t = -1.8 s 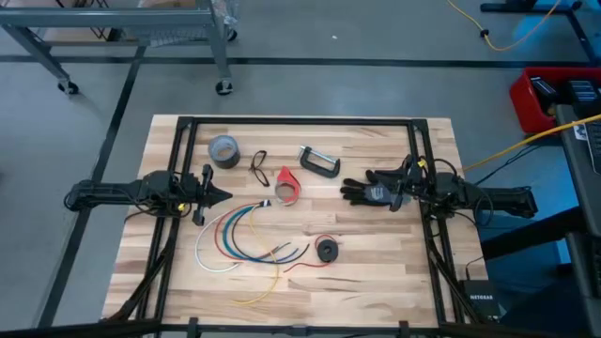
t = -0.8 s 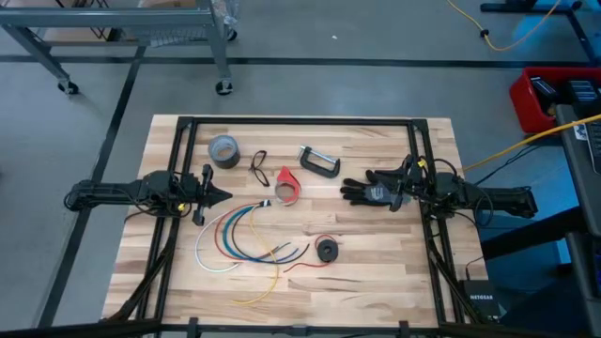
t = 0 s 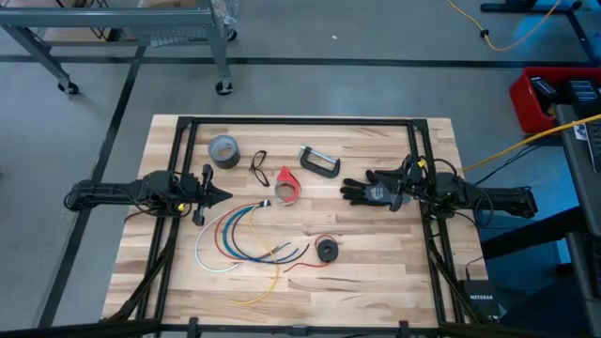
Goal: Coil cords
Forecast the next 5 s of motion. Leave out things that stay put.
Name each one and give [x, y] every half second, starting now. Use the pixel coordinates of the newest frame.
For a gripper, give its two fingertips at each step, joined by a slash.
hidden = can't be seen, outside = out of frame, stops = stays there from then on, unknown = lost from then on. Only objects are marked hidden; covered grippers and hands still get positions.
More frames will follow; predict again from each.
robot's left gripper: [233, 197]/[233, 197] [233, 197]/[233, 197] [233, 197]/[233, 197] [233, 197]/[233, 197] [233, 197]/[233, 197] [233, 197]/[233, 197] [233, 193]/[233, 193] [236, 194]/[236, 194] [242, 191]/[242, 192] [249, 205]/[250, 206] [257, 213]/[259, 216]
robot's right gripper: [373, 175]/[374, 173] [373, 175]/[374, 173] [373, 175]/[374, 173] [373, 175]/[374, 173] [373, 175]/[374, 173] [372, 179]/[372, 177] [369, 181]/[370, 178] [363, 193]/[362, 188] [358, 195]/[358, 190] [351, 209]/[351, 204] [346, 232]/[348, 227]

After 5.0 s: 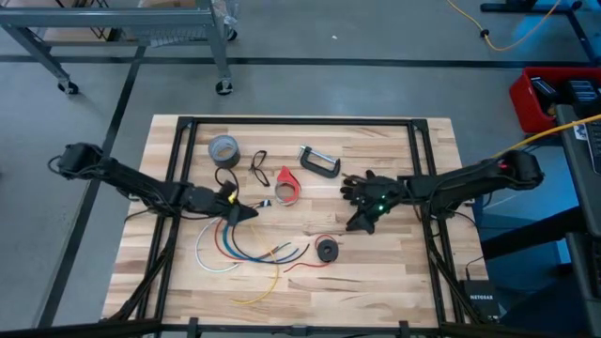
black wire spool: [327, 250] [327, 250] [327, 251] [326, 252] [325, 252] [324, 254] [322, 255] [316, 243] [311, 233] [312, 238] [314, 241]
red wire: [316, 257] [316, 257] [316, 257] [316, 259] [316, 261] [317, 263] [318, 265] [315, 258] [310, 250] [315, 260] [330, 265]
robot's left gripper: [257, 213]/[259, 216] [271, 224]/[272, 227] [283, 235]/[285, 238] [284, 236]/[286, 239] [284, 236]/[286, 239] [284, 236]/[286, 239] [284, 236]/[286, 239] [284, 235]/[286, 239] [288, 219]/[290, 223] [289, 213]/[291, 216] [288, 213]/[291, 216]
robot's right gripper: [346, 232]/[348, 227] [342, 247]/[344, 241] [337, 250]/[339, 244] [333, 250]/[336, 244] [333, 252]/[336, 246] [331, 250]/[332, 249] [331, 248]/[331, 248] [323, 238]/[323, 238] [315, 232]/[315, 231] [320, 244]/[320, 243] [346, 260]/[346, 260]

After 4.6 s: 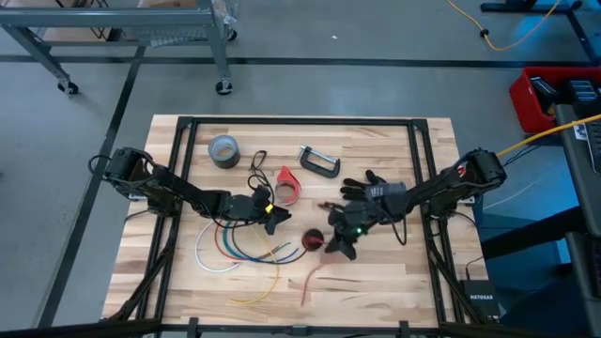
black wire spool: [313, 239] [314, 241] [314, 243] [311, 243] [312, 245] [311, 246] [311, 247] [317, 251] [327, 258] stops
red wire: [316, 263] [334, 266] [347, 265] [341, 243] [324, 227] [320, 234] [339, 261] [361, 272] [376, 263] [371, 242] [351, 238]
robot's right gripper: [326, 252]/[326, 252] [352, 259]/[352, 259] [350, 243]/[350, 243] [346, 226]/[346, 226] [327, 205]/[327, 205] [318, 226]/[319, 225] [346, 262]/[346, 262] [368, 275]/[368, 274] [395, 243]/[395, 243] [398, 211]/[398, 210] [348, 226]/[348, 225]

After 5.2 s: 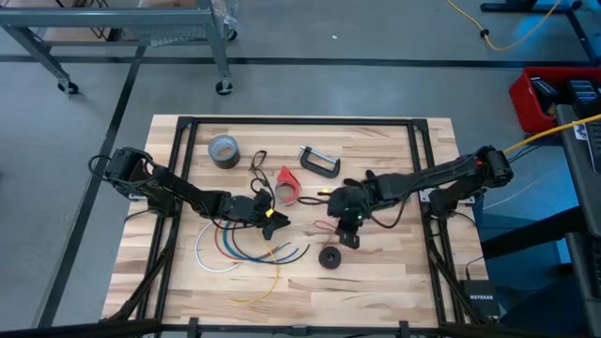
black wire spool: [330, 257] [330, 257] [330, 257] [330, 257] [330, 257] [340, 245] stops
red wire: [340, 240] [353, 251] [366, 263] [378, 257] [381, 244] [371, 225] [365, 221] [360, 221] [356, 221] stops
robot's left gripper: [288, 219]/[290, 223] [287, 220]/[289, 224] [287, 220]/[289, 224] [287, 220]/[289, 224] [286, 220]/[289, 224] [286, 220]/[288, 225] [291, 232]/[292, 237] [315, 240]/[318, 244] [328, 243]/[330, 245] stops
robot's right gripper: [337, 234]/[337, 234] [342, 257]/[342, 257] [385, 272]/[385, 271] [413, 247]/[413, 247] [398, 212]/[398, 211] [391, 186]/[391, 186] [373, 192]/[374, 192] [367, 194]/[367, 193] [359, 197]/[359, 196] [359, 197]/[359, 196] [353, 200]/[353, 199]

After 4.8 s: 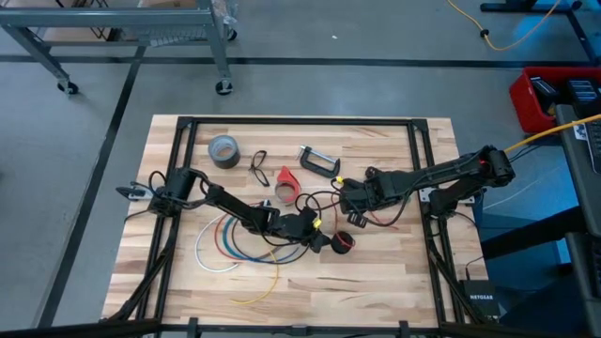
red wire: [356, 221] [352, 221] [349, 221] [349, 221] [349, 222] [349, 222] [348, 222] [347, 222] [345, 228] [341, 231] [335, 229]
robot's left gripper: [329, 239]/[332, 242] [328, 240]/[332, 242] [340, 248]/[344, 250] [336, 259]/[340, 261] [332, 252]/[336, 255] [333, 239]/[337, 240] [334, 234]/[338, 236] [335, 234]/[336, 235] [329, 233]/[329, 233] [303, 209]/[303, 209] [304, 206]/[304, 206]
robot's right gripper: [358, 198]/[358, 197] [350, 200]/[350, 200] [350, 201]/[350, 201] [350, 203]/[350, 202] [350, 204]/[351, 203] [350, 204]/[350, 204] [346, 204]/[346, 204] [343, 205]/[343, 205] [345, 205]/[346, 205] [346, 205]/[347, 202] [345, 221]/[347, 212]

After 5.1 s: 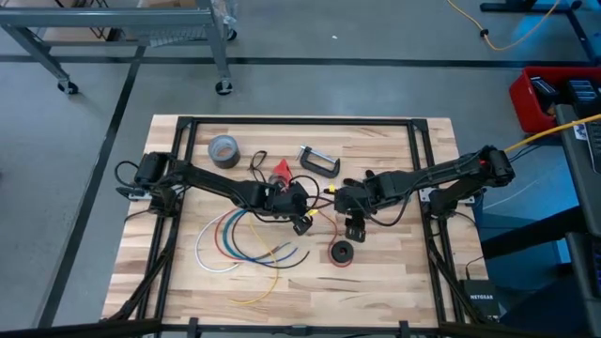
black wire spool: [342, 252] [342, 252] [342, 252] [341, 252] [337, 252] [328, 228] [319, 199] [316, 183] [318, 180] [322, 183] [322, 183]
red wire: [334, 229] [335, 226] [335, 223] [335, 221] [335, 220] [334, 210] [332, 199] [338, 199] [347, 204] stops
robot's left gripper: [304, 207]/[304, 207] [294, 206]/[294, 206] [282, 221]/[282, 221] [278, 221]/[278, 221] [278, 221]/[278, 221] [277, 216]/[277, 216] [278, 203]/[278, 203] [292, 205]/[292, 205] [298, 190]/[301, 196] [309, 192]/[311, 199] [306, 185]/[308, 191]
robot's right gripper: [346, 226]/[348, 215] [359, 251]/[361, 240] [353, 253]/[357, 244] [349, 256]/[353, 247] [342, 257]/[345, 252] [337, 241]/[337, 241] [318, 202]/[318, 202] [310, 197]/[310, 197] [319, 184]/[319, 184] [321, 187]/[321, 187] [320, 196]/[320, 196]

